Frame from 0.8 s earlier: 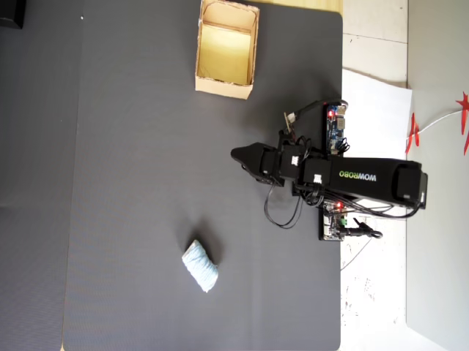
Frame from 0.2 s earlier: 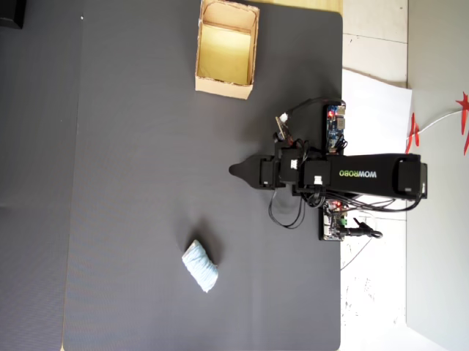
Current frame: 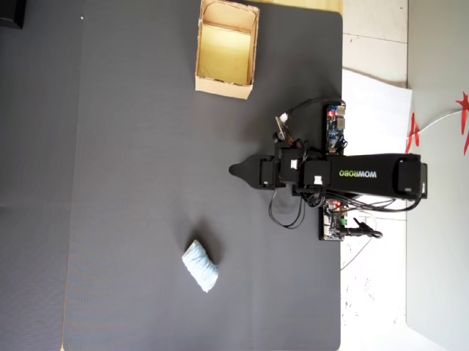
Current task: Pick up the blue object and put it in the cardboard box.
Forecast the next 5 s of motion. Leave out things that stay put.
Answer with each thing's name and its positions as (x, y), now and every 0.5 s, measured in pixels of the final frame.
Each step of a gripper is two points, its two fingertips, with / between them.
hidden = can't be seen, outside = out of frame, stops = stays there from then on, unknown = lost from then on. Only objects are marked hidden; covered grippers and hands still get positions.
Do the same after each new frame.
light blue spool of string: (200, 266) (200, 266) (200, 266) (200, 266) (200, 266) (200, 266) (199, 267) (197, 268) (200, 260) (195, 223) (210, 144)
black robot gripper: (229, 170)/(234, 171) (229, 170)/(234, 171) (229, 195)/(234, 195) (229, 220)/(234, 218) (222, 248)/(232, 241) (202, 278)/(221, 258) (193, 280)/(213, 260) (190, 276)/(207, 262) (192, 268)/(209, 254) (187, 229)/(205, 222) (204, 142)/(218, 151)

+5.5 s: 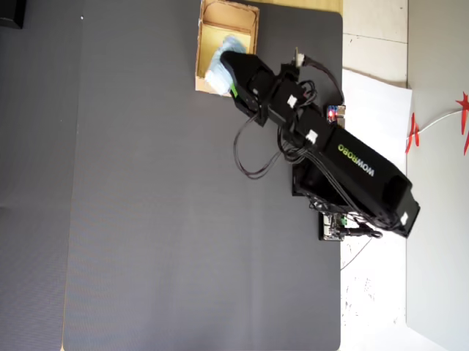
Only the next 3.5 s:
light blue spool of string: (226, 65) (229, 54) (225, 53) stops
black robot gripper: (221, 55)/(232, 80) (227, 40)/(235, 73) (228, 32)/(234, 68) (213, 94)/(223, 112) (217, 145)/(226, 150) (228, 161)/(233, 163) stops

